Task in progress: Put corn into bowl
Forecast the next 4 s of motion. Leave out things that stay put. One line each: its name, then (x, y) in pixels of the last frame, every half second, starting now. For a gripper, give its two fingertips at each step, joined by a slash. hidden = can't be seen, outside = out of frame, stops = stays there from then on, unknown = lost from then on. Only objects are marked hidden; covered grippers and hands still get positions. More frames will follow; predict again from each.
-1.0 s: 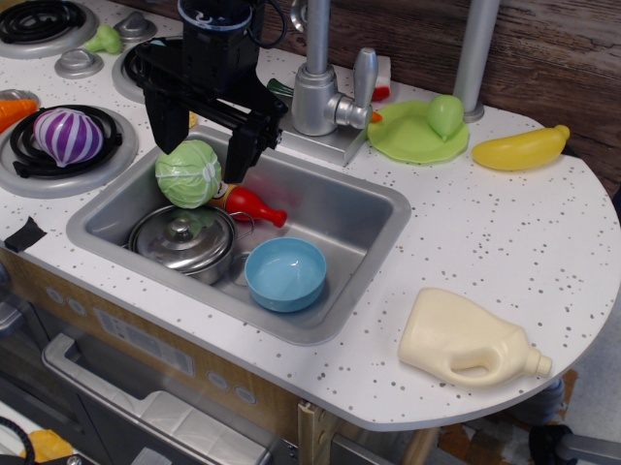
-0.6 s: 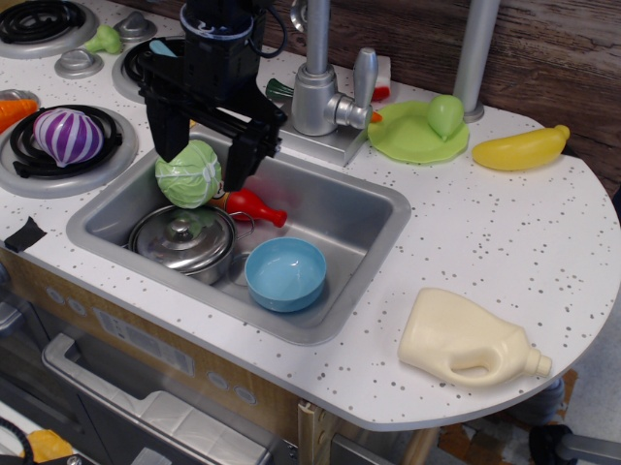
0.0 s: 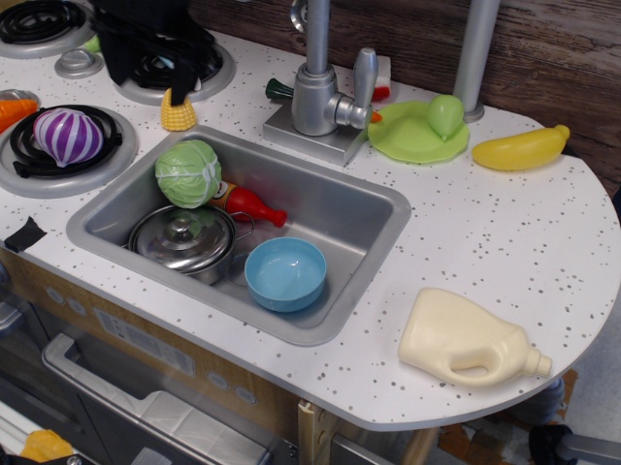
yellow toy corn: (178, 110) (178, 110) (178, 110) (172, 108) (168, 107) (190, 88) (249, 176) (272, 223) (306, 288)
blue bowl: (285, 274) (285, 274) (285, 274) (286, 275) (287, 276) (287, 276) (287, 276) (291, 277) (308, 282)
black robot gripper: (119, 83)/(177, 106) (126, 79)/(174, 97) (140, 93)/(183, 102) (143, 98)/(183, 112) (148, 102)/(181, 116) (168, 87)/(211, 99) (227, 176)/(272, 182) (240, 215)/(289, 216) (242, 222)/(306, 223)

